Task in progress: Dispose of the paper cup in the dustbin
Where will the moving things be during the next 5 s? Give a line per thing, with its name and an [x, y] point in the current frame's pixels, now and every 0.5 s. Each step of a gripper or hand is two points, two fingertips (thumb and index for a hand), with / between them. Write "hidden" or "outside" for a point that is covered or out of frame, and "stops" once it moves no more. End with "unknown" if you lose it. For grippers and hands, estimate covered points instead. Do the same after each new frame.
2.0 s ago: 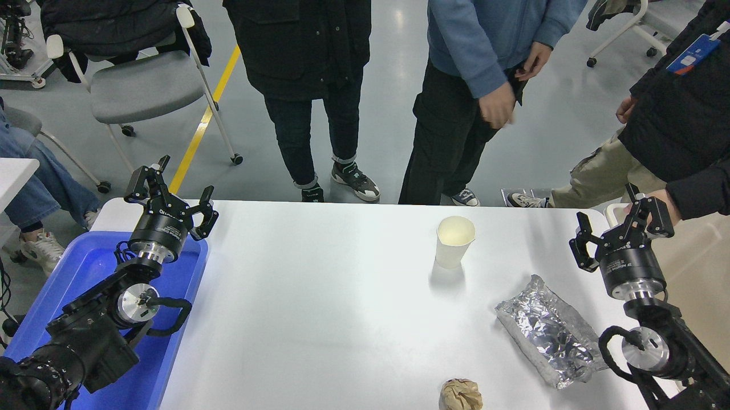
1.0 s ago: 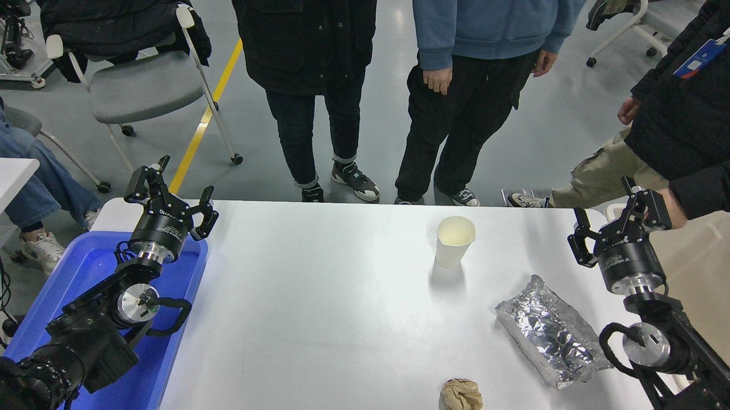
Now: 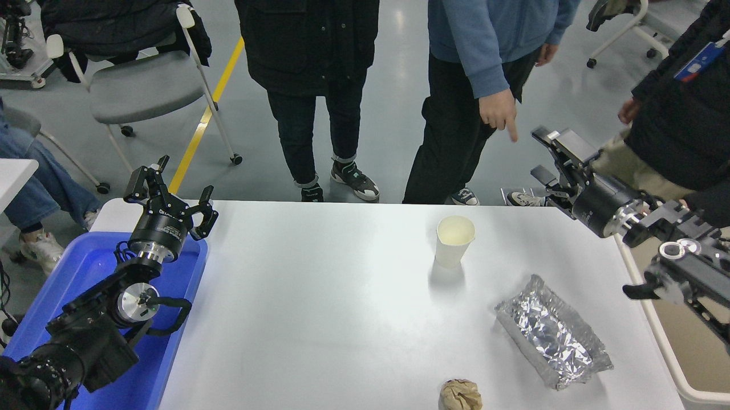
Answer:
white paper cup: [454, 241] [454, 241] [454, 241] [454, 241] [454, 241] [459, 238] [461, 233] [462, 232] [463, 232] [462, 234] [433, 203]
right gripper: [535, 171]/[537, 132] [457, 179]/[451, 173] [425, 226]/[419, 219] [434, 229]/[430, 221] [439, 236]/[435, 228] [441, 233]/[438, 225] [441, 221]/[437, 212] [458, 225]/[456, 216] [472, 234]/[472, 223] [470, 233]/[469, 224] [446, 196]/[444, 187]
left hand of person in blue: [510, 125]/[514, 141] [617, 129]/[632, 134] [608, 92]/[624, 109] [557, 127]/[568, 149] [459, 93]/[444, 102] [461, 91]/[455, 101] [431, 91]/[425, 100] stops
right hand of person in blue: [540, 60]/[536, 66] outside outside outside [556, 63]/[553, 69] [548, 78]/[545, 85] [536, 81]/[531, 88] stops
left hand of person in khaki trousers: [630, 115]/[625, 123] [627, 115]/[624, 123] [622, 123]/[617, 132] [617, 121]/[612, 129] [609, 116]/[604, 124] [600, 114]/[594, 122] [586, 82]/[582, 90] outside outside outside outside
right hand of person in khaki trousers: outside outside outside [664, 200]/[657, 215] [660, 194]/[663, 208] [662, 181]/[662, 193] [688, 158]/[700, 164] outside outside outside outside

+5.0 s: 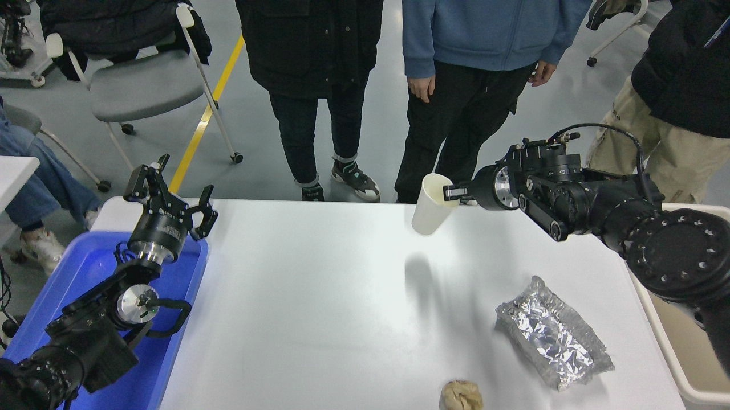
white paper cup: [433, 204] [436, 163] [472, 113] [579, 115] [683, 166] [722, 226] [721, 265] [714, 293] hidden hidden hidden
right gripper: [446, 197]/[445, 188] [451, 150]/[450, 142] [488, 100]/[488, 92] [602, 108]/[604, 101] outside outside outside outside outside outside outside

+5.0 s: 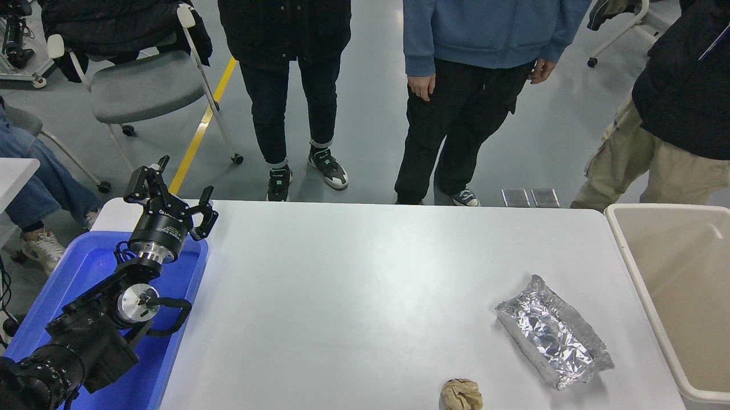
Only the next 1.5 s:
right gripper: outside [684, 252]/[722, 214] [619, 224]/[663, 191] [587, 208]/[634, 178]
left hand of person in blue: [433, 92]/[428, 100] [431, 89]/[425, 98] [430, 86]/[425, 95] [449, 92]/[444, 101]

